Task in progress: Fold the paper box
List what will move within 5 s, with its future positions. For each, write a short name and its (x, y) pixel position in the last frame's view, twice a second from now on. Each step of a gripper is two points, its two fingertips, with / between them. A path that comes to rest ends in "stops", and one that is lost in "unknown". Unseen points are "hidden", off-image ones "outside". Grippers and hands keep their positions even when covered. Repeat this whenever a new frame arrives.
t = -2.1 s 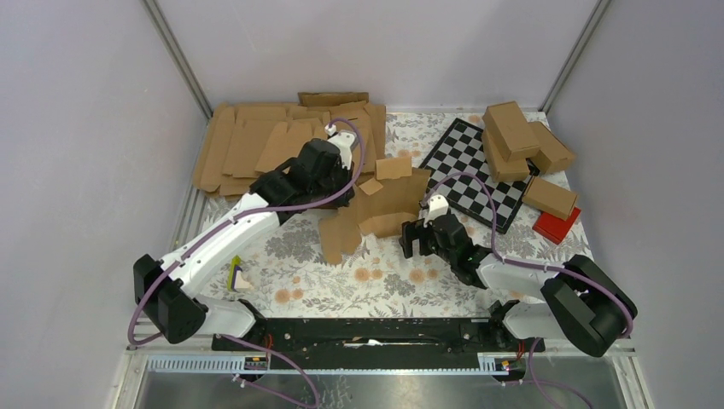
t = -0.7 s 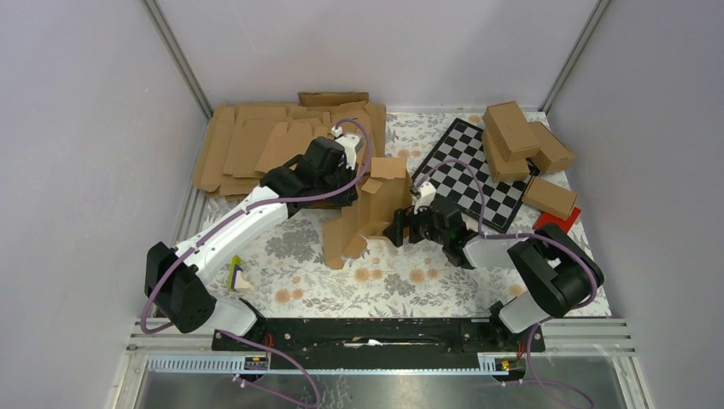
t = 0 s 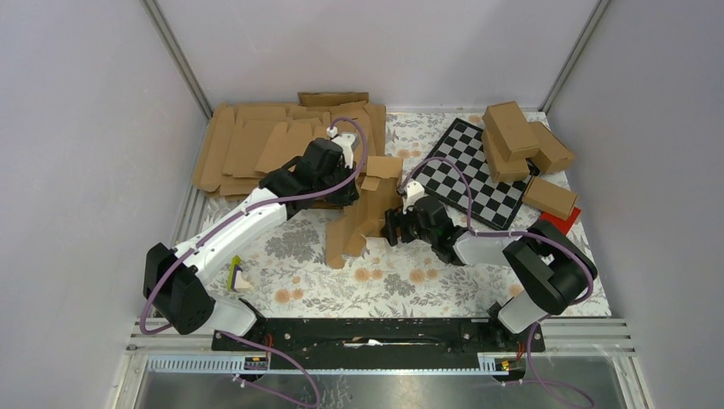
robot's right gripper: (382, 231)/(401, 221) (379, 235)/(401, 224) (380, 238)/(404, 226) (386, 229)/(410, 219) (394, 217)/(416, 209) (387, 214)/(407, 206) (387, 223)/(404, 212) (389, 223)/(406, 213) (389, 216)/(403, 211) (384, 208)/(405, 204) (391, 204)/(417, 202)

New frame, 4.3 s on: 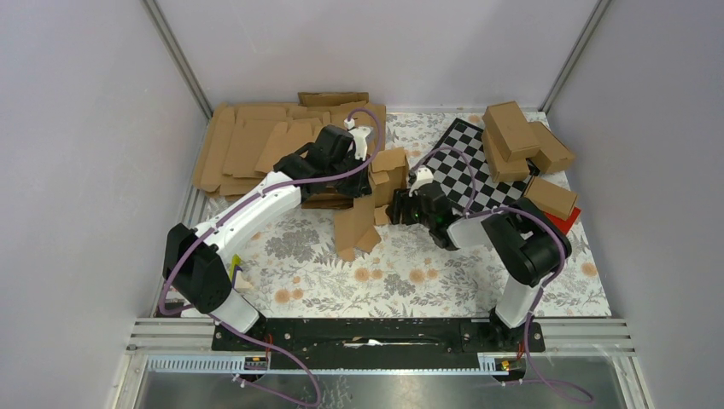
robot's right gripper: (387, 210)/(403, 206) (390, 204)/(414, 202) (393, 206)/(422, 205) (386, 203)/(414, 203) (394, 204)/(421, 205) (404, 220)/(432, 220) (410, 211)/(427, 215) (406, 213)/(406, 213) (394, 206)/(394, 206) (386, 212)/(386, 212) (385, 211)/(385, 211)

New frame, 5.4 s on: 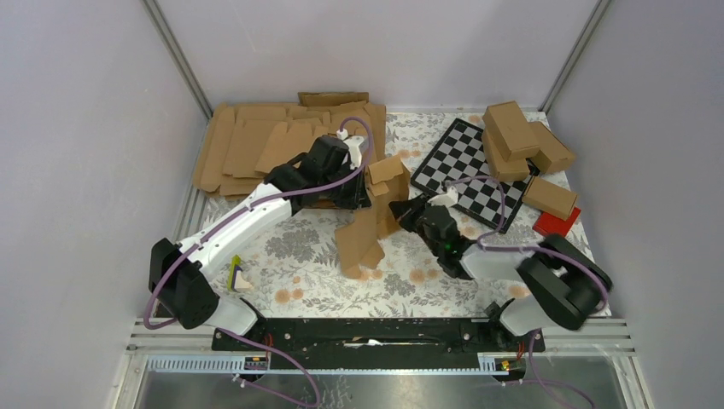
brown cardboard box: (372, 216) (368, 223) (376, 268) (371, 278) (367, 285) (371, 282) (376, 279) (381, 277) (385, 274) (390, 264) (394, 251)
robot's left gripper: (370, 205)/(370, 205) (364, 209)/(364, 209) (347, 220)/(368, 220) (305, 209)/(338, 207) (301, 259)/(330, 249) (308, 276)/(335, 263) (312, 276)/(338, 263) (318, 277)/(343, 266) (325, 284)/(347, 272) stops
robot's right gripper: (391, 203)/(391, 203) (423, 216)/(423, 216) (432, 233)/(434, 233) (413, 248)/(442, 240) (391, 244)/(418, 235) (380, 260)/(403, 248) (387, 266)/(413, 254) (410, 258)/(438, 257) (418, 255)/(440, 254) (427, 257)/(433, 257) (430, 251)/(430, 251)

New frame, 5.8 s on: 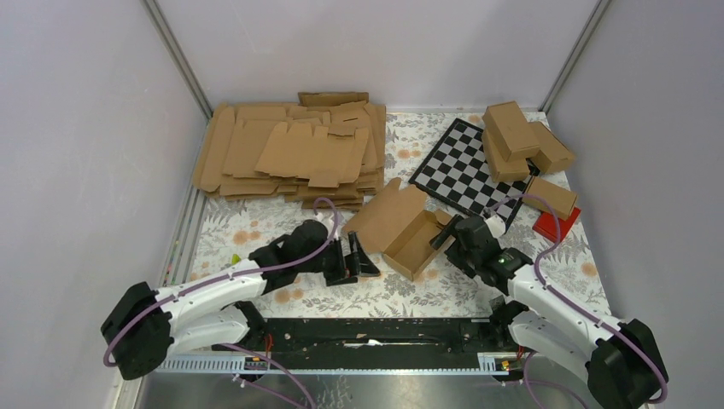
robot's left gripper: (357, 279)/(378, 271) (390, 280)/(412, 272) (391, 280)/(404, 271) (393, 275)/(395, 274) (375, 267)/(376, 267) (356, 260)/(357, 260) (353, 260)/(353, 260) (348, 259)/(348, 260) (344, 258)/(347, 259) (349, 244)/(380, 260) (405, 267)/(423, 294)
robot's right gripper: (432, 241)/(455, 260) (428, 258)/(433, 261) (421, 264)/(426, 267) (415, 259)/(432, 268) (418, 243)/(443, 244) (424, 255)/(453, 258) (419, 262)/(445, 266) (431, 256)/(453, 261) (440, 260)/(440, 260) stops

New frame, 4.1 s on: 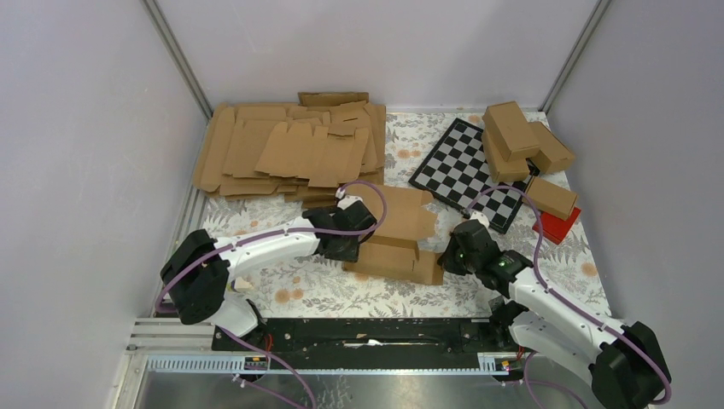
brown cardboard box: (391, 234) (388, 232) (385, 232) (391, 225) (376, 222) (375, 224) (377, 226) stops
robot's left gripper: (340, 255)/(350, 257) (372, 244)/(400, 266) (404, 268)/(420, 291) (403, 261)/(408, 264) (398, 260)/(416, 269) (353, 221)/(374, 225) (328, 240)/(341, 240) (341, 248)/(343, 248) stops
robot's right gripper: (439, 261)/(439, 261) (439, 261)/(439, 261) (438, 258)/(438, 258) (436, 257)/(436, 257) (429, 248)/(429, 248) (429, 249)/(429, 249) (428, 247)/(428, 247) (407, 244)/(413, 244) (391, 244)/(409, 246) (401, 247)/(413, 248) (417, 246)/(434, 246)

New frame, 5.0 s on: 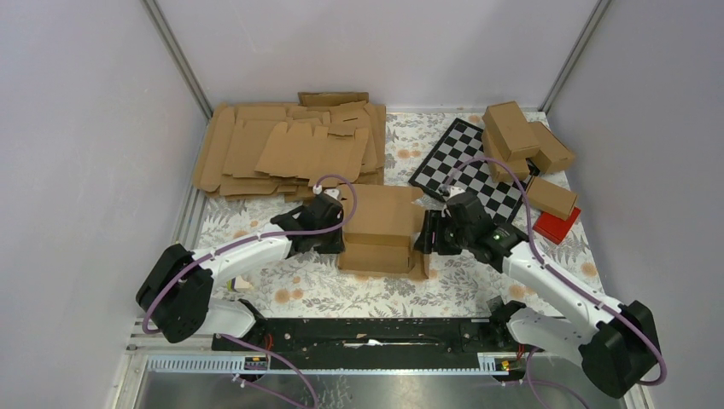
brown cardboard box: (380, 229) (380, 229) (379, 227) (377, 224) (373, 220) (366, 215) (366, 215) (366, 215) (367, 218) stops
robot's left gripper: (342, 248)/(343, 248) (342, 248)/(343, 248) (342, 251)/(342, 251) (342, 250)/(342, 250) (333, 240)/(333, 240) stops
robot's right gripper: (415, 246)/(431, 246) (426, 257)/(448, 262) (421, 245)/(429, 251) (422, 232)/(440, 241) (409, 237)/(429, 247) (407, 228)/(419, 238) (404, 223)/(418, 232) (402, 225)/(418, 233) (397, 227)/(409, 234) (393, 234)/(407, 238) (384, 245)/(398, 246)

